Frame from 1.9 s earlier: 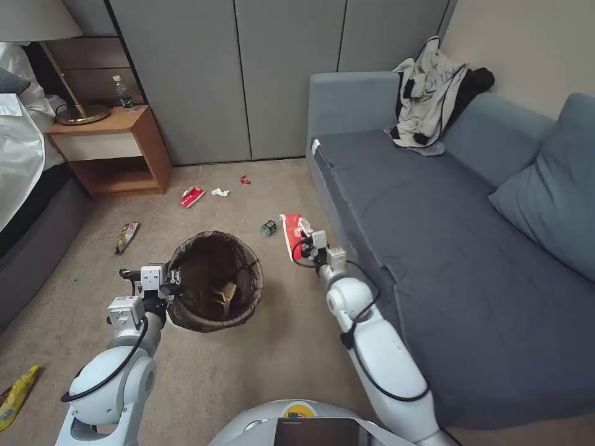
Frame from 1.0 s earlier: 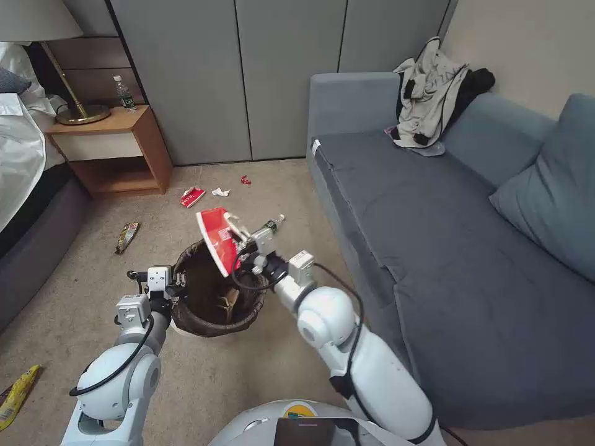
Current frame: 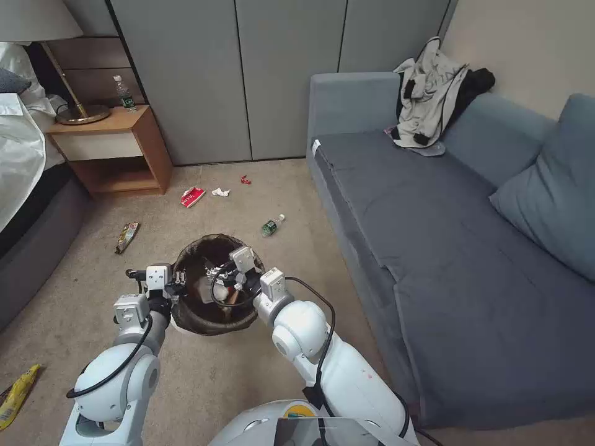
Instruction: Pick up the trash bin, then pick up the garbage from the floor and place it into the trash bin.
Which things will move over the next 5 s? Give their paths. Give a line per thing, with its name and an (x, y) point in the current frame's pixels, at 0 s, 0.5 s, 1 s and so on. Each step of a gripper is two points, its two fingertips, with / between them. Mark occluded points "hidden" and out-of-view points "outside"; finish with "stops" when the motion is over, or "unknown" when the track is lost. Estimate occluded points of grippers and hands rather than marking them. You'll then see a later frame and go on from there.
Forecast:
green-label plastic bottle: (272, 226) (272, 226) (272, 226) (272, 226) (272, 226) (277, 225) (286, 225) (291, 225) (295, 229) (296, 245) (298, 265)
small red wrapper: (245, 180) (245, 180) (245, 180) (245, 180) (245, 180) (250, 180) (260, 179) (265, 179) (270, 180) (270, 190) (270, 202)
robot's right gripper: (227, 246)/(200, 261) (242, 239)/(206, 257) (287, 219)/(252, 231) (350, 228)/(313, 232) (384, 238)/(345, 240) (387, 237)/(348, 239) (386, 237)/(347, 239) (388, 236)/(349, 237) (386, 239)/(348, 239) stops

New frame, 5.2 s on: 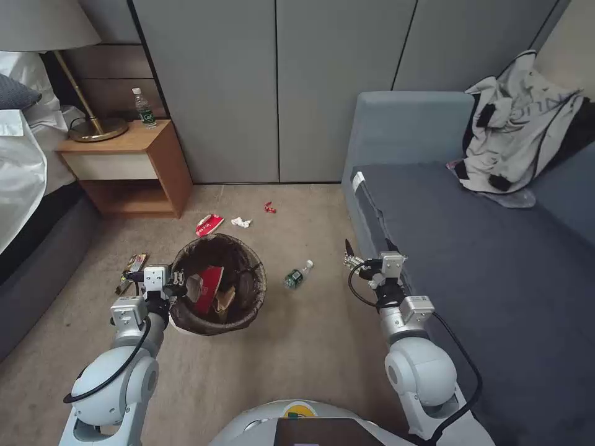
green-label plastic bottle: (298, 274) (300, 305) (300, 312) (300, 313) (300, 313) (300, 313) (300, 313) (300, 313) (301, 313) (303, 312) (306, 306)
small red wrapper: (270, 207) (269, 224) stops
robot's right gripper: (385, 241)/(347, 241) (383, 241)/(345, 241) (358, 250)/(323, 250) (335, 278)/(304, 278) (318, 304)/(289, 299) (310, 308)/(282, 300) (311, 312)/(284, 305) (317, 315)/(291, 308) (319, 316)/(292, 308) (316, 316)/(295, 310) (308, 313)/(300, 311)

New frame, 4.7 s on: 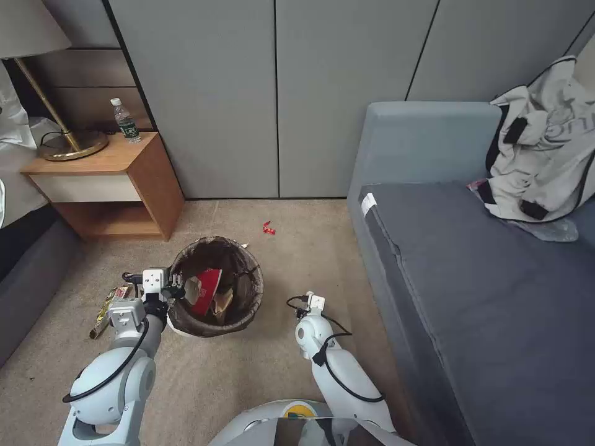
green-label plastic bottle: (305, 312) (306, 301) (303, 267) (296, 237) (273, 217) (243, 239) (221, 261) (219, 275) (226, 278) stops
robot's right gripper: (312, 314)/(298, 310) (304, 299)/(297, 298) (306, 260)/(298, 261) (300, 232)/(291, 234) (271, 209)/(262, 214) (230, 235)/(221, 243) (220, 256)/(207, 267) (226, 249)/(194, 276) (256, 214)/(220, 234) (327, 201)/(291, 212) (362, 225)/(324, 231)

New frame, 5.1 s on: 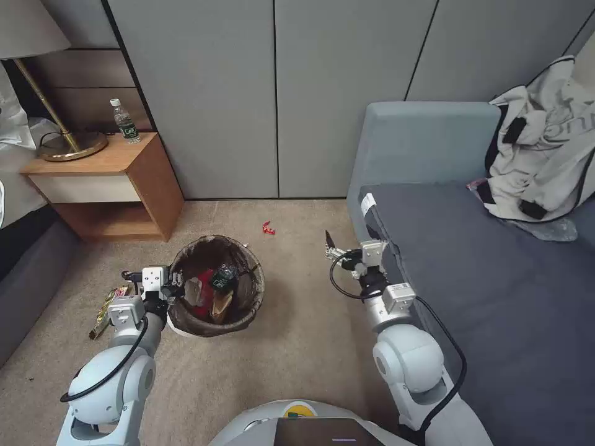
small red wrapper: (269, 229) (269, 229) (269, 229) (269, 229) (268, 232) (267, 235) (267, 239) (267, 246) (266, 253) (266, 261) (265, 271)

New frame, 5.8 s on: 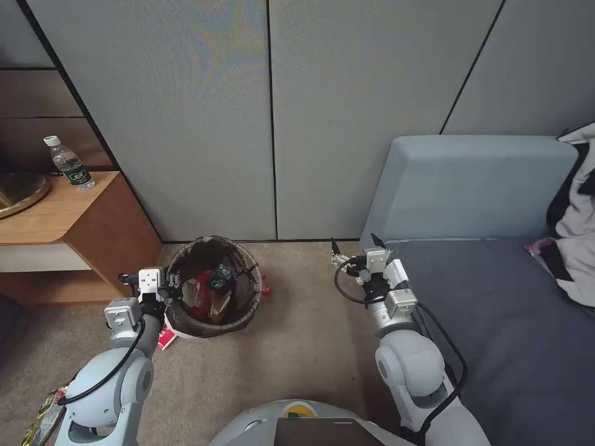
lined trash bin: (214, 286) (209, 286) (202, 287) (198, 285) (198, 282) (200, 278) stops
red and white paper tub: (198, 293) (193, 293) (186, 294) (183, 293) (182, 290) (184, 286) stops
green-label plastic bottle: (221, 277) (217, 277) (210, 277) (207, 275) (206, 271) (209, 268) stops
robot's left gripper: (175, 261)/(178, 261) (168, 261)/(172, 261) (162, 261)/(165, 261) (154, 261)/(157, 260) (153, 258)/(157, 257) (154, 255)/(157, 255) stops
robot's right gripper: (370, 235)/(333, 240) (371, 236)/(333, 240) (357, 237)/(321, 243) (320, 245)/(291, 258) (291, 268)/(266, 282) (279, 285)/(256, 301) (277, 282)/(256, 300) (276, 285)/(257, 305) (274, 287)/(256, 307) stops

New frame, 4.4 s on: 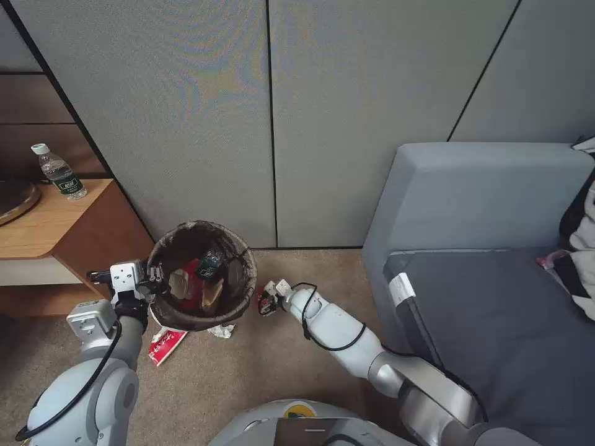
lined trash bin: (202, 276) (202, 276) (202, 276) (202, 276) (202, 277) (203, 278) (207, 279) (209, 281) (212, 282) stops
red and white paper tub: (186, 283) (186, 283) (186, 283) (186, 284) (186, 285) (187, 285) (191, 287) (194, 288) (197, 289) stops
green-label plastic bottle: (210, 265) (210, 265) (209, 265) (210, 266) (210, 267) (211, 267) (215, 268) (218, 270) (221, 272) stops
small red wrapper: (263, 297) (263, 297) (263, 297) (264, 297) hidden (288, 266) (298, 239) (273, 241) (239, 252) (211, 262) (208, 271)
robot's left gripper: (155, 252)/(159, 252) (155, 253)/(158, 253) (155, 253)/(158, 252) (155, 252)/(159, 252) (155, 254)/(159, 253) (156, 254)/(160, 254) (161, 252)/(164, 251) (170, 257)/(173, 257) (174, 257)/(177, 257) stops
robot's right gripper: (274, 289)/(257, 309) (274, 291)/(256, 312) (271, 293)/(256, 309) (265, 299)/(260, 305) (264, 301)/(264, 301) (281, 272)/(281, 272) (296, 247)/(296, 247) (267, 221)/(267, 222) (217, 260)/(217, 260) (216, 263)/(202, 275) (224, 250)/(191, 279)

